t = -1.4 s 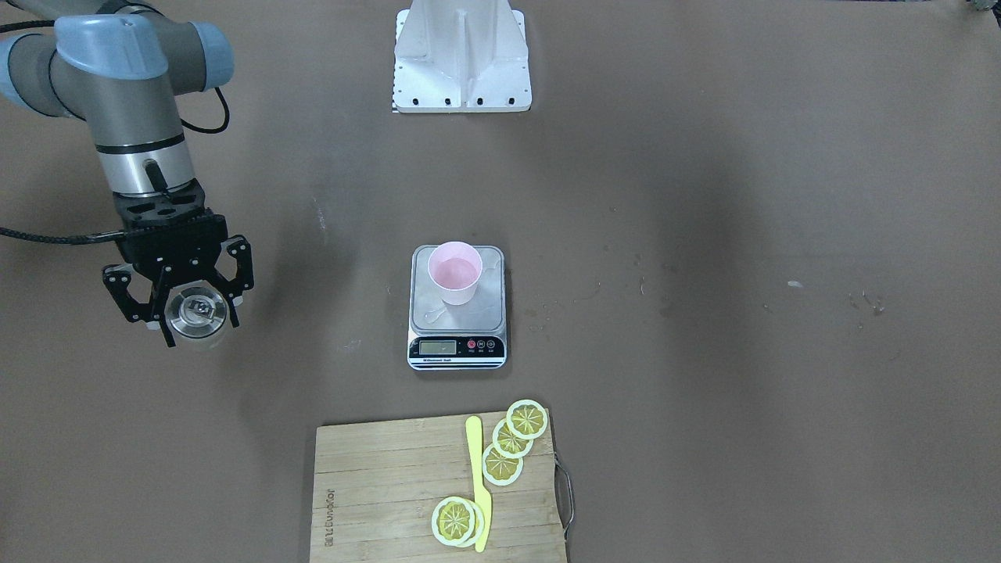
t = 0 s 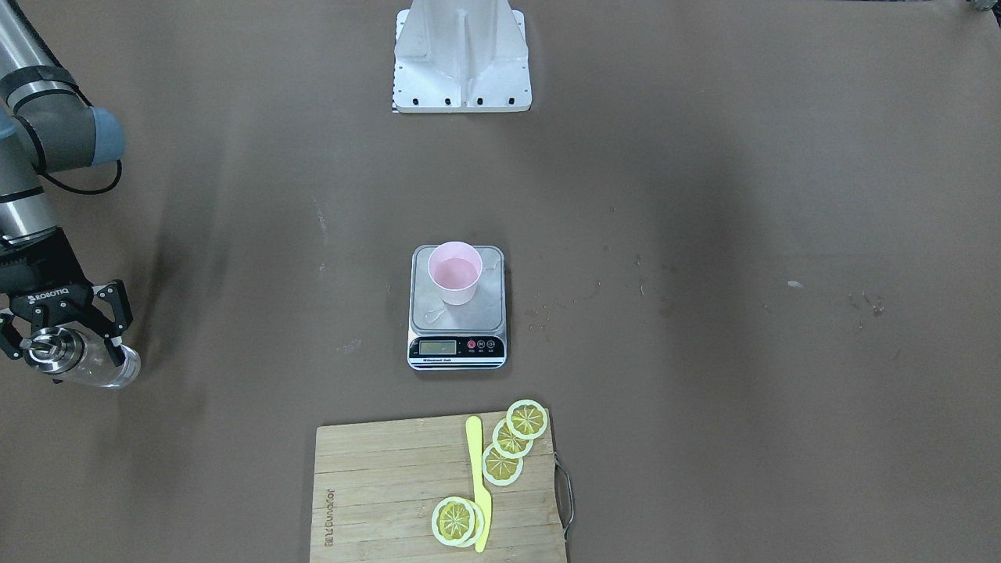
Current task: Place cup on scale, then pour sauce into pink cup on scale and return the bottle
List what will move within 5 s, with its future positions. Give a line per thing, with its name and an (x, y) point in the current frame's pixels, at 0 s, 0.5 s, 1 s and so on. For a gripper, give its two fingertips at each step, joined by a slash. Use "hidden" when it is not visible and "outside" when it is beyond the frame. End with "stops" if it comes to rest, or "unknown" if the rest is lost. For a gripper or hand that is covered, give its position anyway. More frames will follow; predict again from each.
robot's right gripper: (117, 364)/(63, 379) (115, 364)/(62, 379) (112, 370)/(61, 385) (113, 374)/(62, 389) (115, 373)/(65, 389) (116, 373)/(66, 389) (121, 368)/(58, 388) (121, 362)/(49, 385) (113, 354)/(42, 376) (120, 350)/(50, 372) (128, 340)/(59, 362)

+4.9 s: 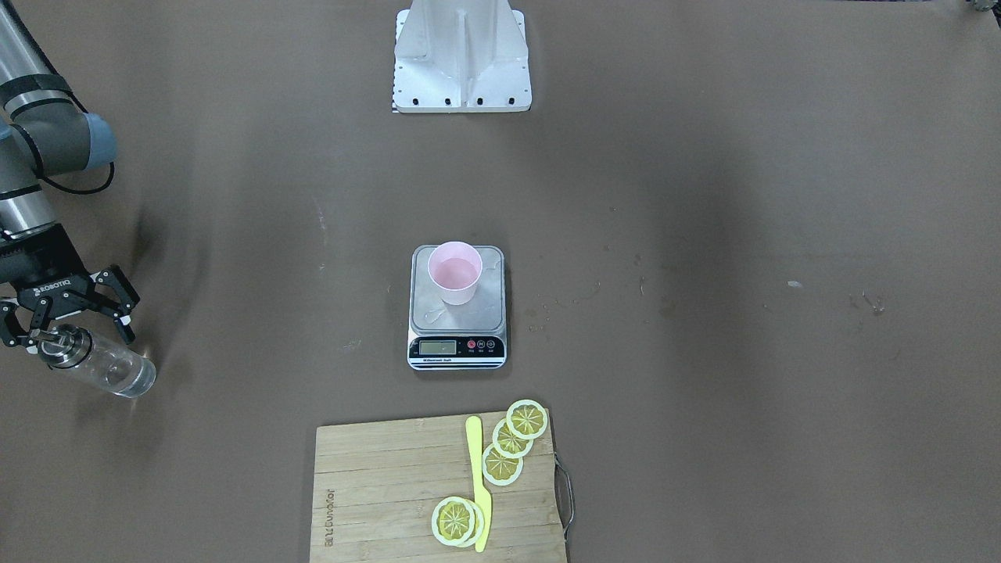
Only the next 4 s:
robot's right gripper: (128, 344)/(59, 366) (121, 321)/(52, 343) (88, 273)/(19, 294) (50, 231)/outside outside outside outside outside outside

